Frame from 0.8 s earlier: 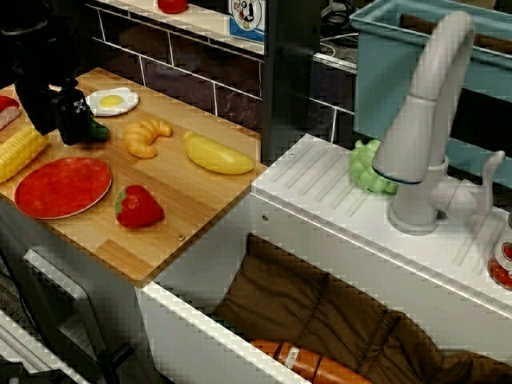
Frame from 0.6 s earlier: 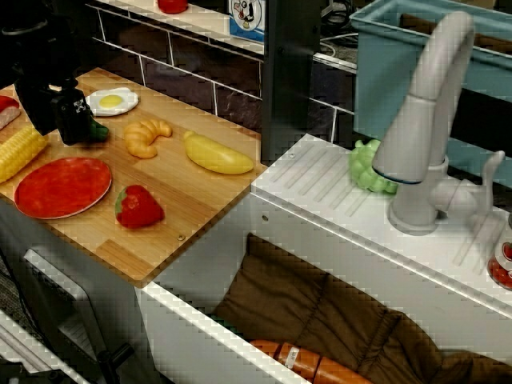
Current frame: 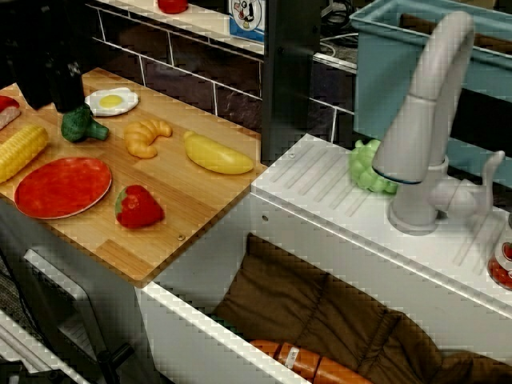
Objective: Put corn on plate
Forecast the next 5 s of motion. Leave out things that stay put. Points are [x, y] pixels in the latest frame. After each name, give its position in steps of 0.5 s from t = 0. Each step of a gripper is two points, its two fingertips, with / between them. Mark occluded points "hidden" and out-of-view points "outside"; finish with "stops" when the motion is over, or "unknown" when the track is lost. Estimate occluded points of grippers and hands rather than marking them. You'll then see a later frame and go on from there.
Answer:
yellow corn cob: [18, 153] [18, 153] [18, 153] [18, 153] [18, 153] [32, 147] [33, 148] [34, 128] [39, 74] [46, 110] [53, 146]
black robot gripper: [37, 106]/[69, 110] [0, 55]/[24, 64] [0, 112]/[9, 123] [0, 149]/[10, 163] [0, 155]/[8, 170] [3, 155]/[33, 163] [2, 159]/[36, 170] [2, 139]/[38, 147] [3, 85]/[39, 90] [7, 119]/[40, 123] [12, 152]/[42, 157]

